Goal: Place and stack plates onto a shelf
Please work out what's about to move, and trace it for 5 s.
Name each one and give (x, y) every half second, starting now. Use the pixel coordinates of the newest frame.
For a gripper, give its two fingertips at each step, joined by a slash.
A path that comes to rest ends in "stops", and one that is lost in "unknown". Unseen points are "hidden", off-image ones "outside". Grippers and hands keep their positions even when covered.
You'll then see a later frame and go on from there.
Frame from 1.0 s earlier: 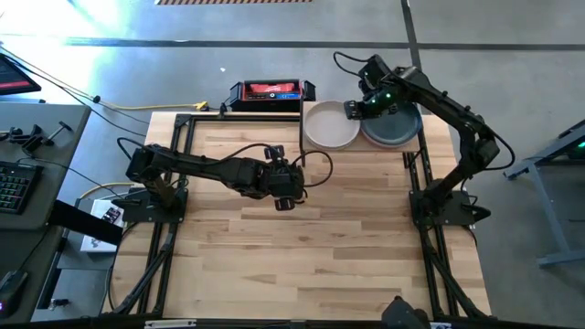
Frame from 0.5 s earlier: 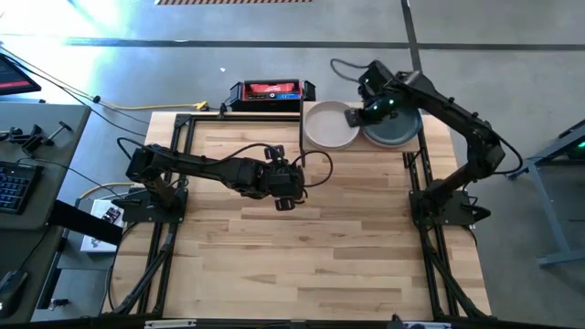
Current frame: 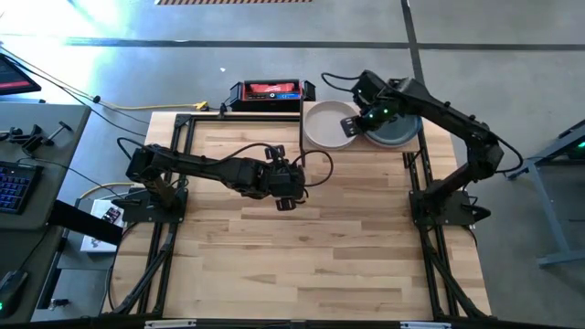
robot's left gripper: (293, 168)/(295, 176) (293, 168)/(295, 176) (288, 168)/(290, 176) (262, 175)/(266, 183) (237, 178)/(241, 185) (230, 192)/(231, 199) (228, 196)/(228, 204) stops
robot's right gripper: (354, 131)/(358, 130) (352, 134)/(356, 133) (350, 140)/(353, 137) (362, 138)/(365, 134) (360, 166)/(361, 162) (355, 183)/(356, 179) (350, 180)/(350, 176) (349, 180)/(349, 176) (360, 180)/(361, 176) (369, 178)/(369, 174) (367, 180)/(367, 176)

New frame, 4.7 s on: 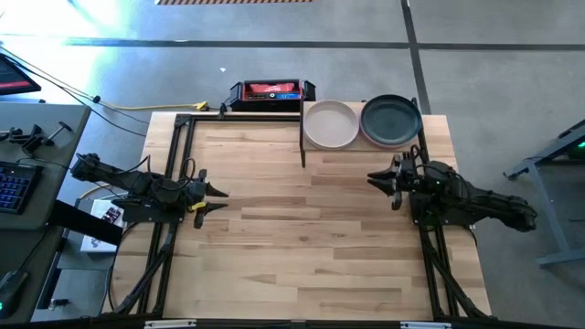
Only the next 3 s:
robot's left gripper: (229, 197)/(228, 205) (229, 197)/(228, 205) (229, 193)/(229, 201) (228, 181)/(230, 188) stops

